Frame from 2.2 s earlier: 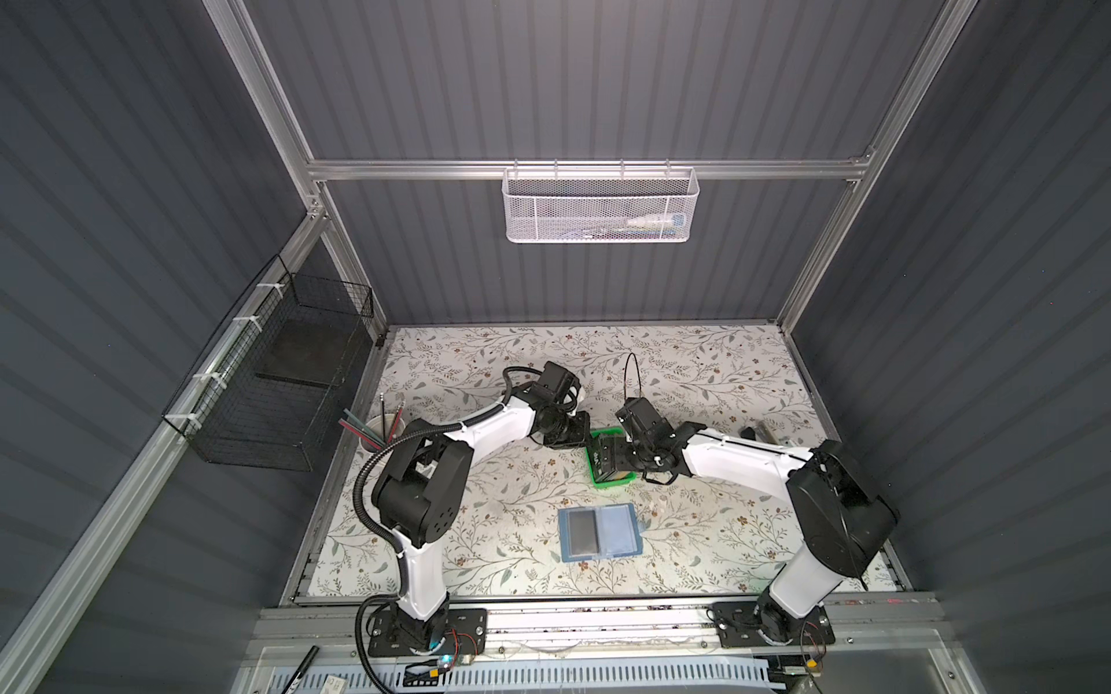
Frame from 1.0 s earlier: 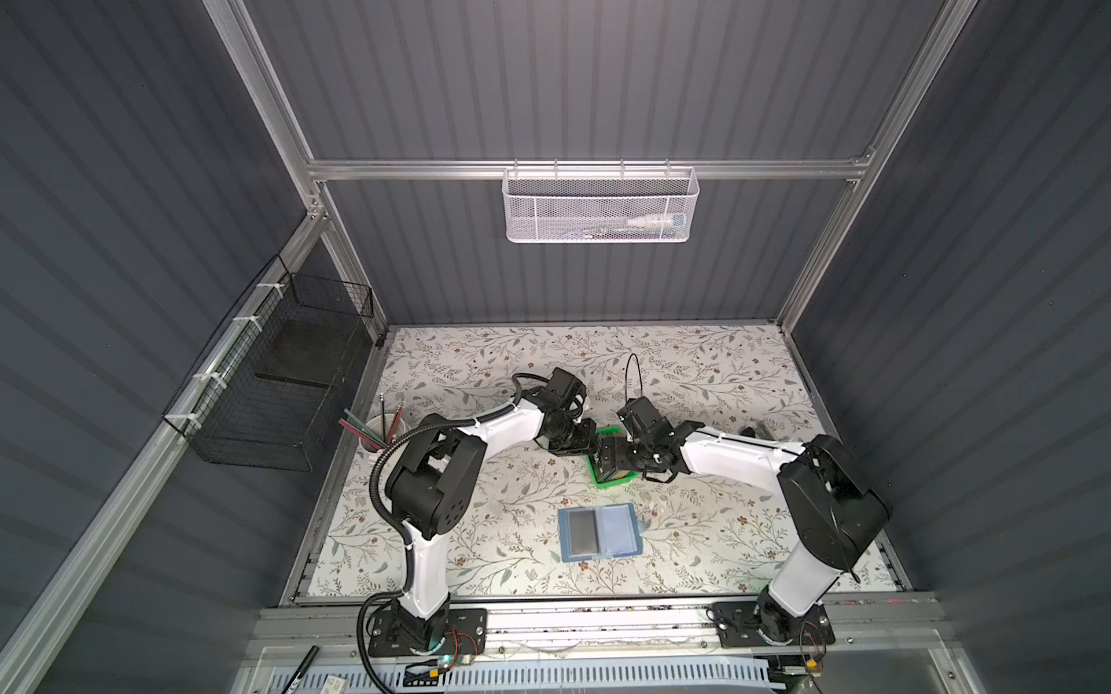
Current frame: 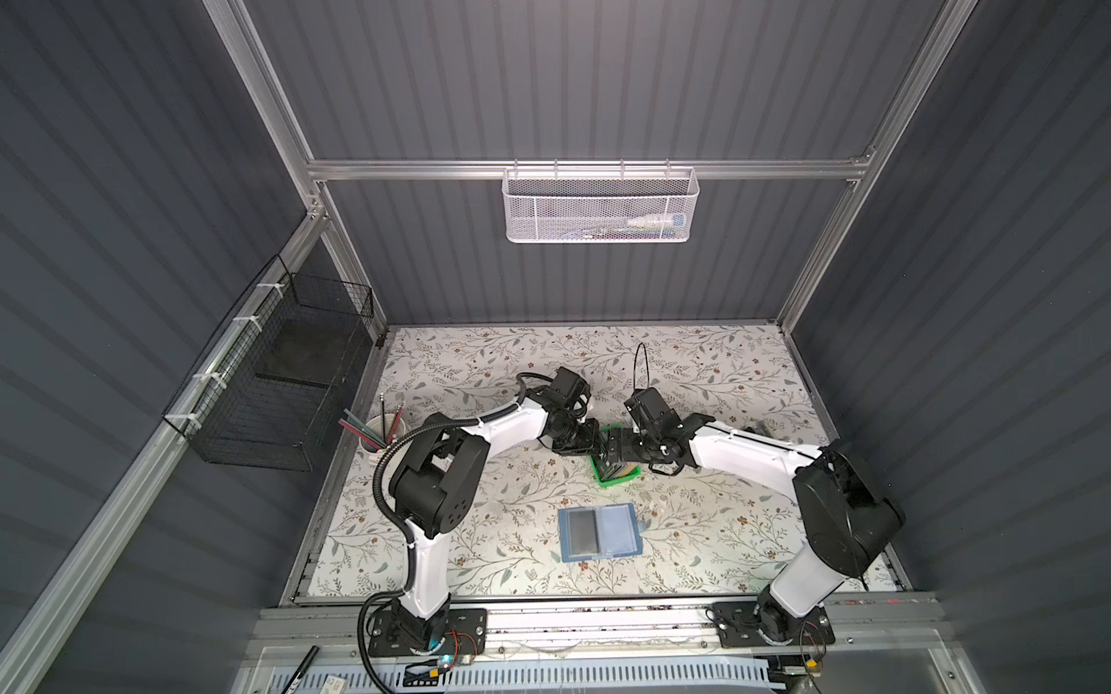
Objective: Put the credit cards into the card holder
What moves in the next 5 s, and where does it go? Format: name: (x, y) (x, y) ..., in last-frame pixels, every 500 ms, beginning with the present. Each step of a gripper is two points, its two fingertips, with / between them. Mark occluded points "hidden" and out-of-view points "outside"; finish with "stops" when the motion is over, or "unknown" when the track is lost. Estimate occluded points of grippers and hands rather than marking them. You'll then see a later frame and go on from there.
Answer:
black credit card: (606, 456) (607, 456) (608, 456) (608, 456) (608, 456) (608, 456) (608, 455) (611, 449) (617, 446) (629, 453) (640, 468)
right gripper: (608, 439)/(609, 460) (616, 433)/(618, 455) (619, 436)/(620, 455) (618, 441)/(618, 456) (612, 447)/(615, 459) (609, 452)/(611, 462) (609, 453)/(610, 460) (615, 449)/(616, 456) (623, 449)/(623, 455) (636, 460)/(636, 466) (650, 477)/(649, 482)

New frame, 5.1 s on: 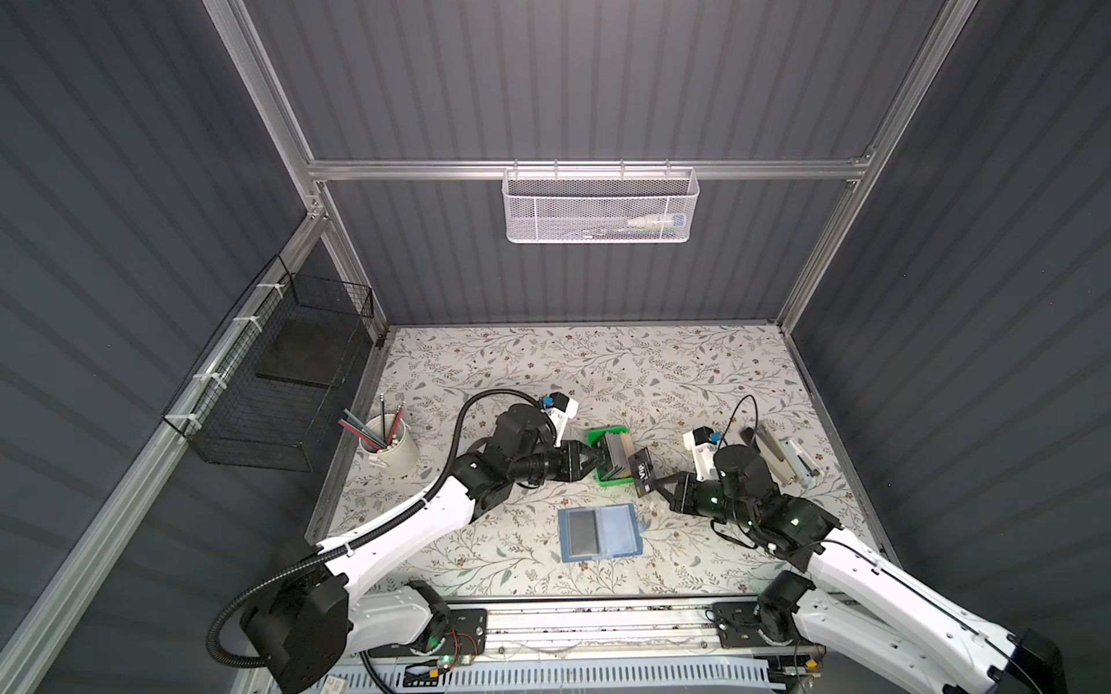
black credit card: (642, 472) (648, 478) (645, 471) (640, 467) (640, 465) (642, 462) (642, 462) (642, 462) (637, 461) (612, 464) (591, 487)
left gripper: (604, 455)/(601, 462) (608, 473)/(603, 483) (625, 476)/(619, 486) (633, 473)/(626, 484) (635, 471)/(628, 483) (637, 469)/(630, 481) (637, 470)/(633, 478) (637, 472)/(635, 475) (631, 472)/(630, 475) (605, 474)/(604, 480) (585, 495)/(584, 501)
right gripper: (653, 481)/(651, 486) (660, 489)/(658, 493) (656, 483)/(654, 486) (650, 479)/(649, 483) (651, 478)/(649, 482) (652, 477)/(651, 481) (653, 476)/(651, 481) (654, 476)/(652, 482) (658, 479)/(658, 489) (654, 487)/(654, 496) (633, 500)/(634, 511)

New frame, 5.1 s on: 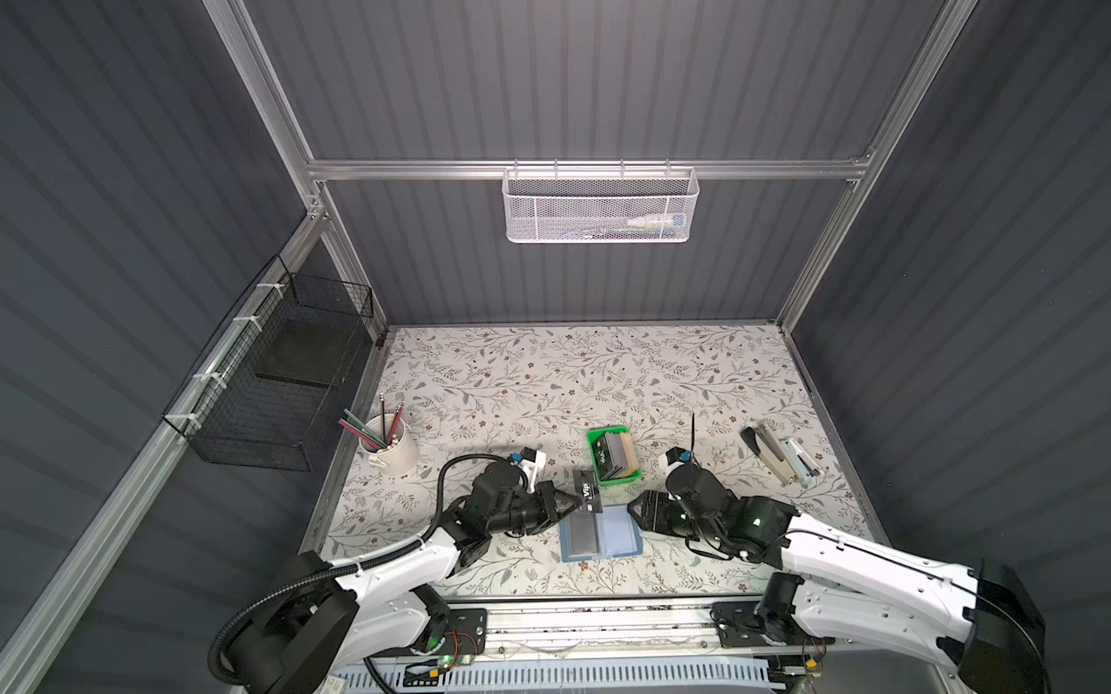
black credit card: (587, 491) (575, 514) (575, 519) (576, 524) (577, 525) (578, 521) (578, 518) (581, 521) (584, 526) stops
left gripper: (581, 500)/(580, 505) (571, 519)/(569, 524) (571, 525)/(569, 530) (571, 530)/(569, 536) (572, 532)/(570, 537) (575, 528)/(573, 533) (575, 525)/(573, 530) (575, 528)/(574, 534) (579, 533)/(577, 538) stops
right gripper: (628, 503)/(630, 514) (628, 508)/(630, 519) (628, 518)/(629, 529) (627, 529)/(629, 539) (624, 532)/(626, 542) (622, 528)/(624, 539) (624, 526)/(626, 537) (627, 530)/(629, 541) (631, 535)/(633, 545) stops

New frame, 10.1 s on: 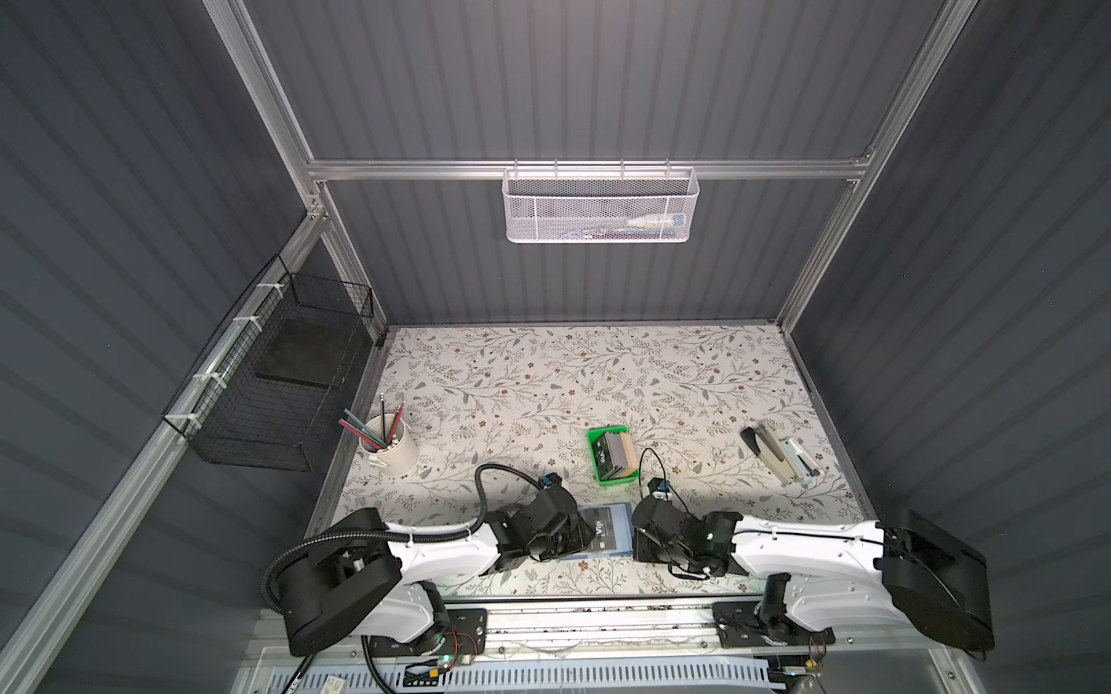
left gripper: (595, 529)/(592, 538) (599, 529)/(595, 537) (602, 529)/(599, 537) (605, 529)/(601, 536) (606, 529)/(602, 536) (604, 528)/(600, 535) (592, 523)/(589, 531) (575, 523)/(571, 531) (569, 534)/(566, 541) stops

